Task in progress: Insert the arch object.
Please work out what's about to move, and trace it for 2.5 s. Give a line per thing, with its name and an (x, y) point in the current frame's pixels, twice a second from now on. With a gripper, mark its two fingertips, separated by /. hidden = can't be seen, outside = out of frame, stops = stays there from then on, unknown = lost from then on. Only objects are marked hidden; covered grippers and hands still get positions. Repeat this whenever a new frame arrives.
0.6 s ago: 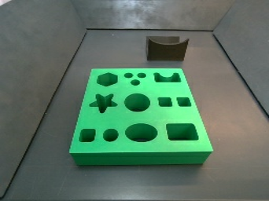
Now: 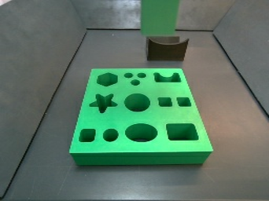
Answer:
green arch block: (160, 9) (167, 40) (169, 53) (169, 55) (168, 57) (171, 67)
robot gripper: outside (153, 53)/(185, 52) (153, 54)/(185, 54) (153, 55)/(185, 55) (152, 57)/(184, 58) (156, 70)/(186, 70)

